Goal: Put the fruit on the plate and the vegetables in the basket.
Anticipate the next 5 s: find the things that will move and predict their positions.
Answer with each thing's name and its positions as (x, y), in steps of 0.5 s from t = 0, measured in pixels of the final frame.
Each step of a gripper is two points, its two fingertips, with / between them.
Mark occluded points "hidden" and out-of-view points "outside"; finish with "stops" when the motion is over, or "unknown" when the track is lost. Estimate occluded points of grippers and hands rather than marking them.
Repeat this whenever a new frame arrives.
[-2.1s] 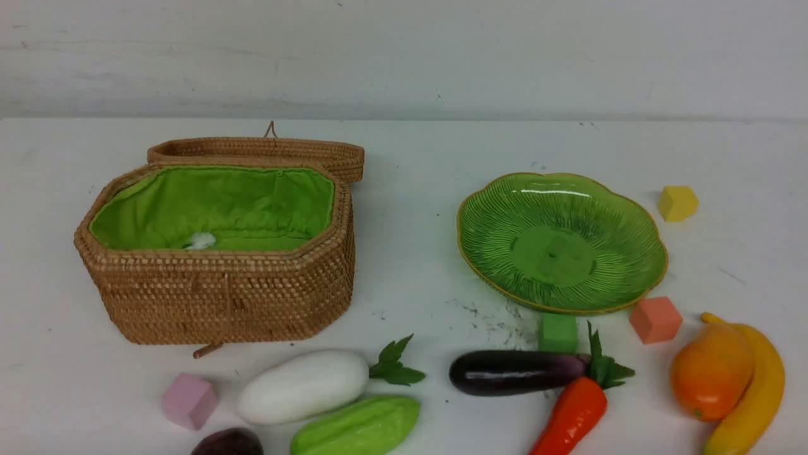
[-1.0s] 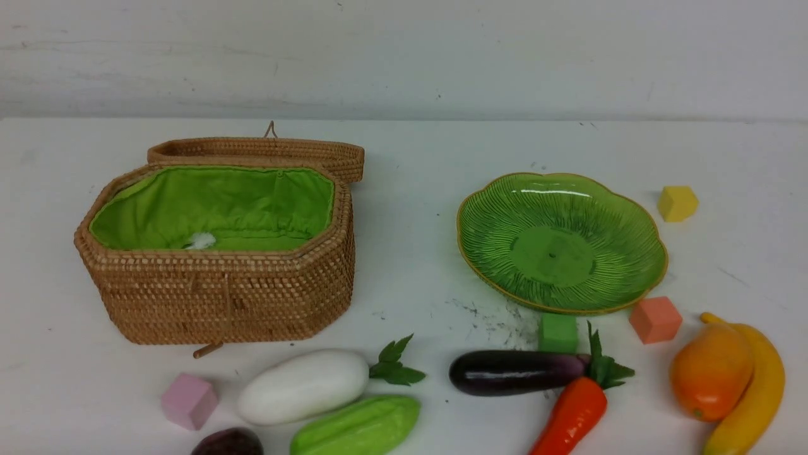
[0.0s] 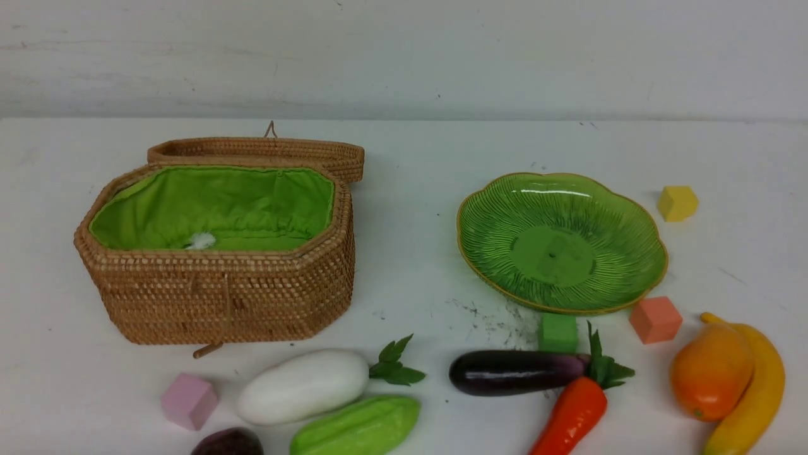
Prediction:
dark purple mangosteen: (227, 452) (227, 452) (227, 452) (227, 452) (227, 452) (227, 452) (227, 452) hidden hidden hidden (192, 441)
robot's left gripper: outside outside outside outside (34, 425)/(77, 424) outside outside outside outside outside (150, 434)/(233, 429)

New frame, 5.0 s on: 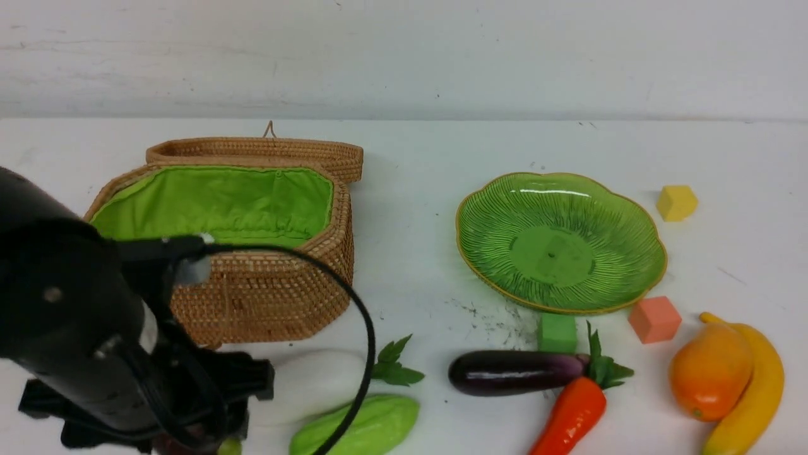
dark purple mangosteen: (192, 441) (311, 272) (502, 201) (528, 228) (554, 253) (573, 262) stops
light green gourd: (355, 428) (355, 428) (355, 428) (355, 428) (355, 428) (355, 428) (355, 428) (355, 428) (359, 427) (306, 340) (238, 231)
robot's left gripper: (150, 434)/(233, 429) (281, 259)/(354, 261) (482, 192)/(539, 194) (508, 245)/(561, 248) (503, 244)/(563, 247) (438, 162)/(504, 172) (274, 300)/(341, 334) (312, 412)/outside (333, 437)/outside outside (261, 255)/(290, 298)

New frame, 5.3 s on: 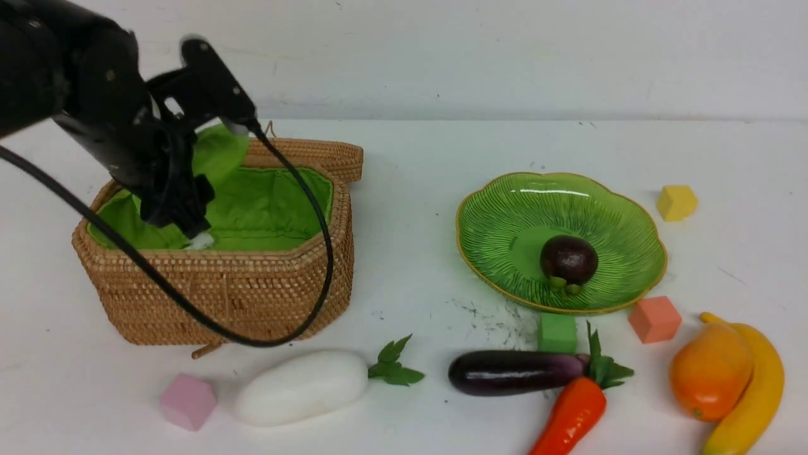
white radish with leaves: (317, 384) (317, 384) (317, 384) (316, 394) (316, 404) (308, 387) (228, 264) (189, 192) (210, 195) (235, 228) (246, 254)
robot's left gripper: (170, 175)/(195, 216) (188, 195)/(222, 247) (212, 217)/(249, 264) (295, 343)/(320, 397) (298, 381)/(318, 434) (286, 384)/(303, 434) (171, 150)/(190, 212) (178, 180)/(194, 229) (206, 176)/(222, 224) (178, 170)/(207, 232) (109, 118)/(154, 162)

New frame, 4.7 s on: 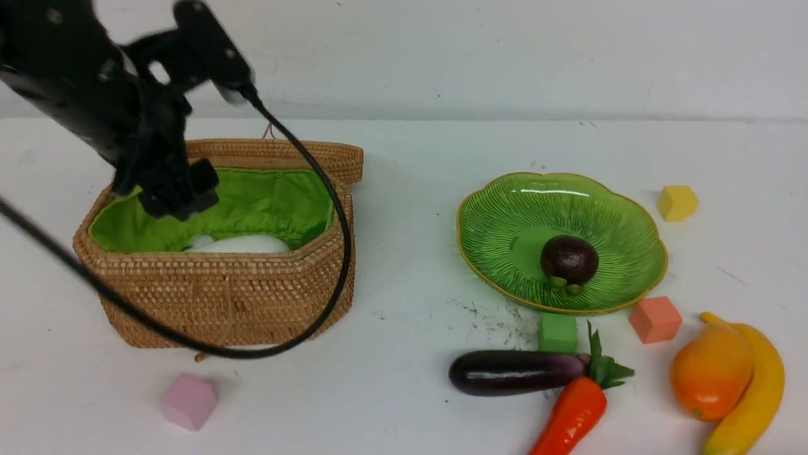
robot's left gripper: (168, 142)/(203, 202) (64, 253)/(92, 272) (44, 451)/(44, 451) (37, 424)/(37, 424) outside outside stops
robot's right gripper: outside outside outside outside outside outside outside outside outside outside (645, 405)/(682, 408)

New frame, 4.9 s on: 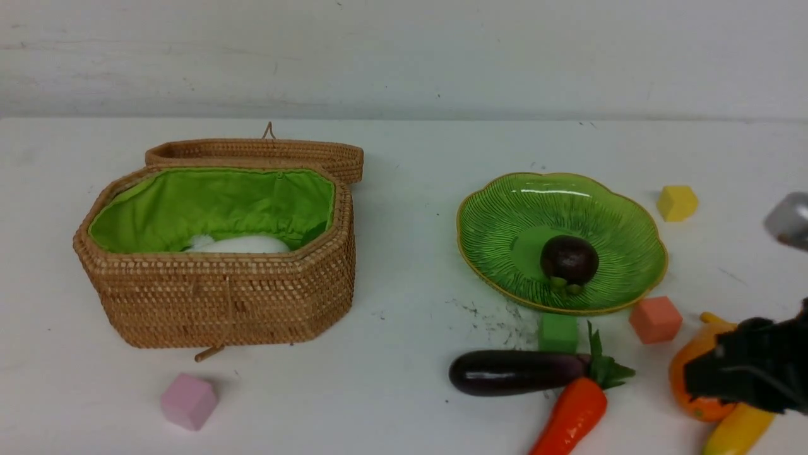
orange carrot with leaves: (577, 408) (577, 408) (571, 407) (569, 365) (571, 295) (487, 142) (250, 121) (196, 236) stops
robot's right gripper: (686, 377)/(716, 381) (571, 401)/(633, 404) (545, 396)/(601, 427) (544, 437)/outside (556, 389)/(596, 398) (461, 160)/(496, 149) (198, 137)/(224, 121) (213, 234)/(249, 193) (293, 137)/(321, 96) (514, 368)/(500, 315) (504, 412)/(492, 368)

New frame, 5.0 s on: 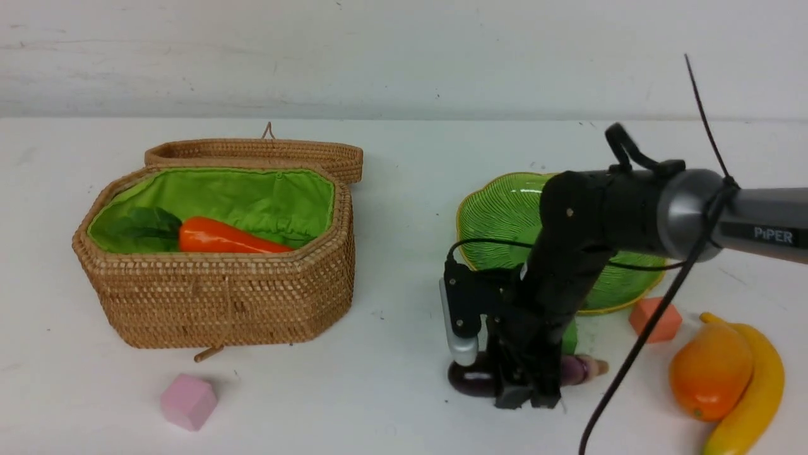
orange carrot with leaves: (202, 238) (198, 258) stops
purple eggplant: (523, 373) (438, 287) (223, 49) (226, 166) (202, 220) (212, 231) stops
robot's right gripper: (504, 412)/(492, 368) (411, 312)/(410, 280) (184, 68)/(207, 32) (192, 171)/(222, 145) (213, 179)/(251, 134) (546, 66)/(596, 53) (750, 300)/(805, 324) (675, 347)/(739, 374) (674, 355)/(733, 378) (680, 351)/(739, 374) (694, 345)/(737, 361)

